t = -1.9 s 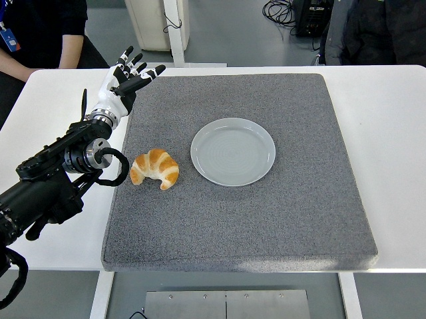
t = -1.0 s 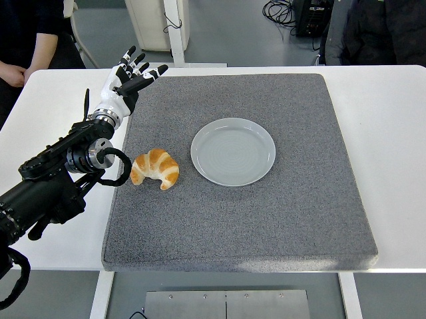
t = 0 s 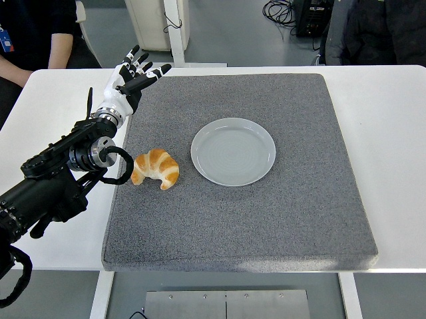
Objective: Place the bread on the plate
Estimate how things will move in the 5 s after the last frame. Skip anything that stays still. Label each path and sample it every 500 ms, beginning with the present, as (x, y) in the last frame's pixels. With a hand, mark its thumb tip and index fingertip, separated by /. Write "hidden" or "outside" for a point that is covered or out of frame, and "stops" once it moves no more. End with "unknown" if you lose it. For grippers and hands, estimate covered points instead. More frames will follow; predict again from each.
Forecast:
croissant: (155, 167) (155, 167) (155, 167) (155, 167) (155, 167) (155, 167) (155, 167) (155, 167) (155, 168) (154, 171) (152, 159)
white and black robot hand: (170, 66)/(138, 46) (179, 41)/(151, 22) (201, 69)/(185, 15) (170, 138)/(179, 81) (138, 158)/(156, 101) (144, 168)/(162, 113) (151, 180)/(170, 128) (155, 181)/(172, 130) (158, 184)/(172, 134) (160, 184)/(174, 151) (157, 172)/(169, 145)

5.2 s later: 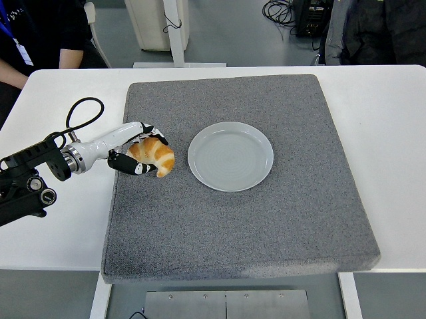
croissant: (151, 156) (143, 129) (133, 82) (164, 69) (227, 79) (250, 97) (241, 130) (237, 147) (231, 151) (227, 149) (225, 150)
white and black robot hand: (156, 167)/(167, 144) (149, 142)/(161, 118) (139, 96)/(152, 70) (169, 83)/(183, 57) (230, 92)/(247, 68) (251, 110)/(270, 86) (242, 142)/(260, 121) (238, 158)/(255, 138) (233, 162)/(248, 142) (229, 161)/(243, 141) (228, 161)/(243, 137)

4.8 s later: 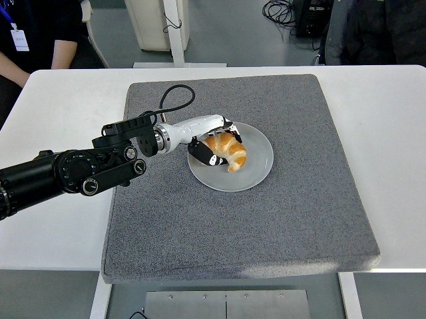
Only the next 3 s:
white and black robot hand: (227, 161)/(241, 142) (230, 160)/(246, 131) (230, 160)/(247, 124) (233, 147)/(249, 105) (234, 69)/(233, 9) (201, 33)/(188, 3) (180, 12)/(162, 0)

